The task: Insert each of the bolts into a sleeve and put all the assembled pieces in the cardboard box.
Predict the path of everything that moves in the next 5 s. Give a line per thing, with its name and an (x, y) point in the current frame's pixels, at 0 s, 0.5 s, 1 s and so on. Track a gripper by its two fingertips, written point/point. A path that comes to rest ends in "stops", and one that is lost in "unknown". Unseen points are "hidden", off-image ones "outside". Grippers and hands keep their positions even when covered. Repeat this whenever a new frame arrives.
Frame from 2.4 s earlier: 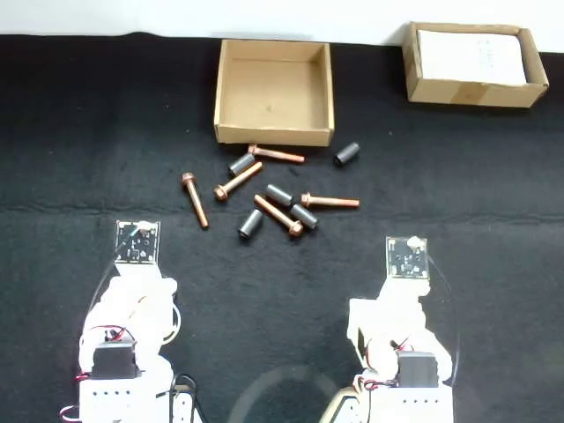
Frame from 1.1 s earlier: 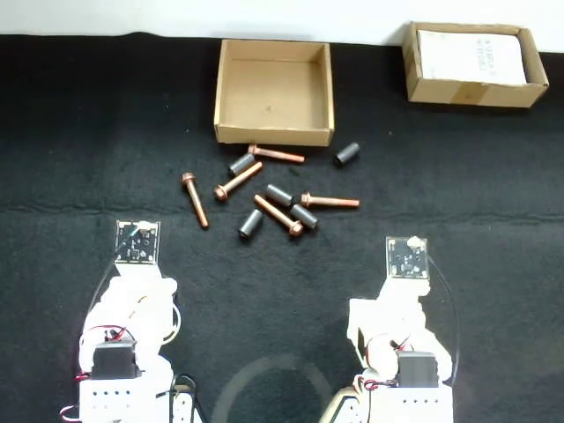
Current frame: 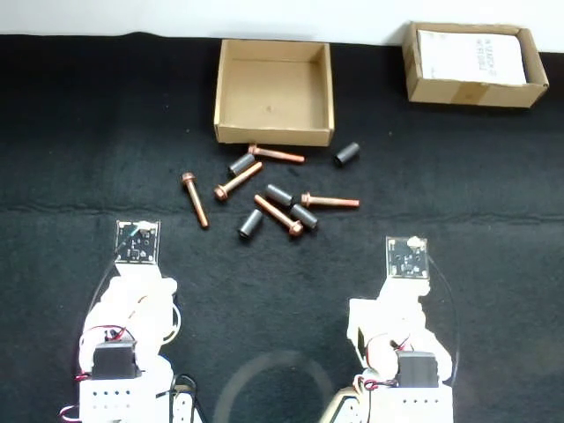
left gripper: (155, 287)/(165, 287) (158, 287)/(167, 287) (170, 293)/(180, 296) (181, 282)/(192, 285) (191, 271)/(203, 274) (191, 262)/(204, 264) (185, 237)/(208, 240) (185, 208)/(219, 213) (186, 197)/(223, 202) (185, 190)/(222, 194) (184, 185)/(220, 188)
right gripper: (377, 302)/(388, 302) (377, 302)/(388, 302) (376, 297)/(388, 297) (368, 274)/(385, 275) (360, 251)/(382, 253) (358, 250)/(378, 249) (362, 239)/(385, 239) (358, 210)/(389, 212) (351, 181)/(383, 190) (349, 155)/(376, 172) (345, 147)/(367, 166)

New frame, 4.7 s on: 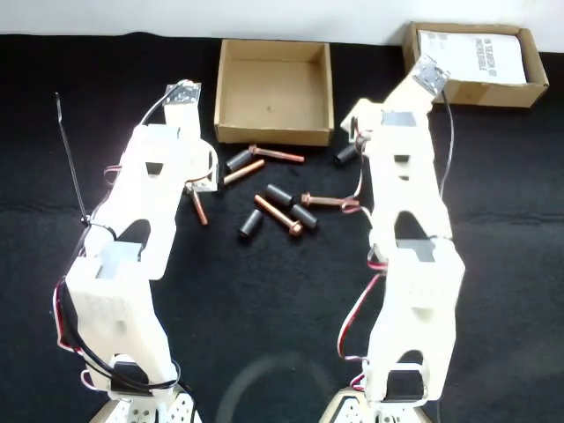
right gripper: (352, 145)/(375, 165) (341, 148)/(362, 167) (349, 147)/(370, 167) (343, 150)/(364, 167) (329, 152)/(352, 167) (326, 150)/(351, 166) (348, 143)/(370, 164) (344, 139)/(366, 159) (342, 138)/(363, 154) (345, 143)/(364, 152) (353, 142)/(371, 146)

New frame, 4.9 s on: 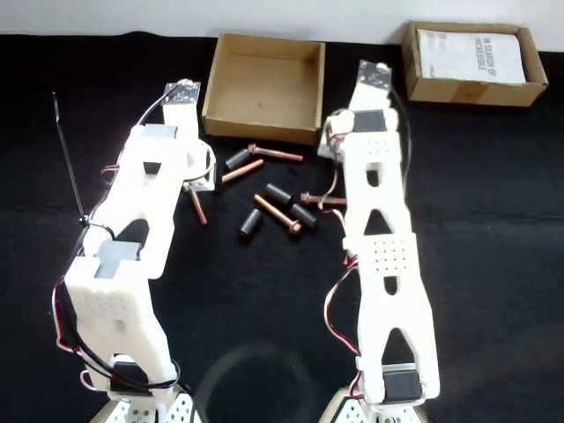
copper bolt: (195, 197) (195, 197) (195, 197) (195, 197) (195, 197) (195, 197) (196, 197) (191, 193) (175, 186) (158, 178) (148, 177)
black sleeve: hidden hidden hidden hidden hidden hidden hidden hidden hidden (366, 239) (311, 232)
left gripper: (183, 185)/(219, 188) (184, 196)/(219, 196) (181, 202)/(216, 199) (170, 193)/(203, 185) (174, 200)/(207, 193) (180, 201)/(211, 193) (185, 197)/(208, 191) (183, 189)/(196, 186) (168, 179)/(180, 177) (152, 169)/(164, 168) (140, 170)/(156, 169)
right gripper: (347, 146)/(365, 151) (378, 123)/(397, 128) (408, 104)/(427, 109) (425, 115)/(446, 119) (418, 177)/(440, 179) (415, 208)/(437, 210) (417, 229)/(439, 231) (410, 239)/(431, 242) (385, 235)/(405, 236) (359, 232)/(380, 230) (299, 227)/(313, 212)

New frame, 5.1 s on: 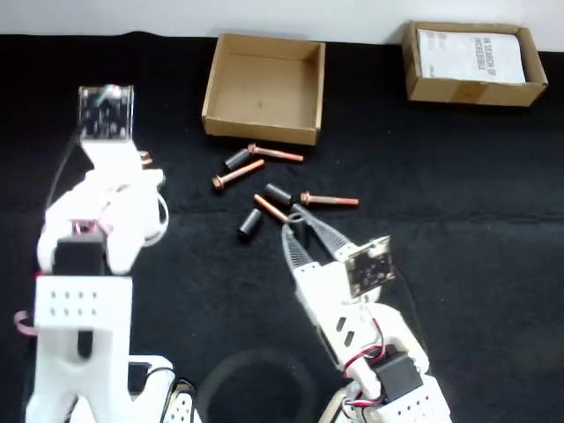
copper bolt: (146, 177) (172, 180) (201, 169) (219, 160) (252, 165) (255, 179) (257, 196) (261, 213) (289, 206) (323, 173) (338, 109)
black sleeve: (298, 230) (256, 228) (258, 221) (262, 219) (264, 219) (264, 219) (263, 219) (262, 219) (289, 210) (323, 176) (338, 110)
left gripper: (138, 170)/(154, 170) (161, 170)/(180, 172) (181, 161)/(203, 157) (196, 150)/(222, 145) (232, 151)/(260, 151) (235, 161)/(262, 164) (240, 180)/(265, 184) (241, 193)/(285, 214) (183, 193)/(236, 201) (170, 210)/(218, 210) (176, 222)/(221, 221)
right gripper: (285, 226)/(297, 207) (243, 228)/(262, 214) (245, 220)/(267, 208) (248, 220)/(270, 207) (249, 220)/(271, 206) (249, 220)/(271, 206) (249, 220)/(270, 207) (248, 221)/(270, 208) (275, 204)/(299, 196) (309, 168)/(333, 161) (323, 101)/(348, 99)

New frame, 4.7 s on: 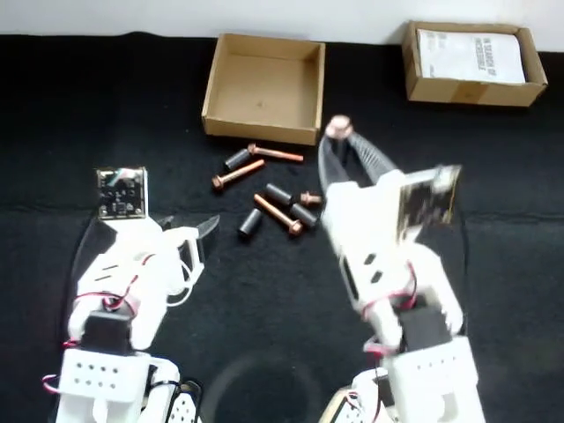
copper bolt: (339, 145) (337, 85) (322, 73) (310, 71) (300, 86) hidden hidden hidden (299, 101) stops
black sleeve: (339, 147) (337, 85) hidden hidden (300, 86) hidden hidden hidden (299, 100) stops
left gripper: (174, 217)/(219, 215) (178, 226)/(222, 225) (169, 233)/(212, 230) (159, 249)/(201, 244) (157, 243)/(197, 237) (157, 243)/(197, 237) (153, 242)/(195, 236) (149, 241)/(193, 235) (146, 241)/(192, 235) (151, 247)/(196, 240) (156, 253)/(200, 246)
right gripper: (323, 138)/(349, 133) (323, 77)/(347, 76) (311, 70)/(332, 69) (300, 71)/(320, 69) (292, 90)/(310, 86) (289, 92)/(316, 86) (298, 113)/(327, 107) (308, 134)/(338, 127) (314, 155)/(345, 148) (306, 178)/(336, 169) (298, 200)/(326, 190)

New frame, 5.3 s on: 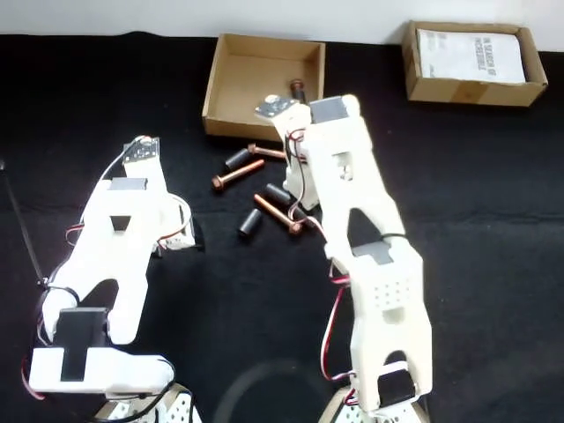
copper bolt: (279, 216) (278, 217) (271, 221) (271, 223) (271, 223) (271, 223) (271, 223) (271, 223) (271, 223) (271, 223) hidden
black sleeve: (304, 217) (304, 217) hidden hidden hidden hidden hidden hidden (499, 251) (487, 291) (486, 294)
left gripper: (159, 256)/(203, 249) (159, 254)/(203, 247) (159, 254)/(203, 247) (159, 254)/(203, 247) (160, 252)/(203, 245) (161, 244)/(203, 238) (168, 231)/(204, 239) (216, 194)/(229, 226) (255, 204)/(249, 240) (276, 209)/(266, 239) (280, 214)/(264, 238)
right gripper: (293, 213)/(321, 203) (287, 221)/(314, 209) (274, 224)/(301, 213) (282, 222)/(300, 212) (298, 206)/(315, 198) (336, 158)/(355, 152) (424, 141)/(446, 141) (480, 183)/(503, 188) (487, 247)/(514, 251) (478, 279)/(502, 288) (476, 282)/(501, 290)

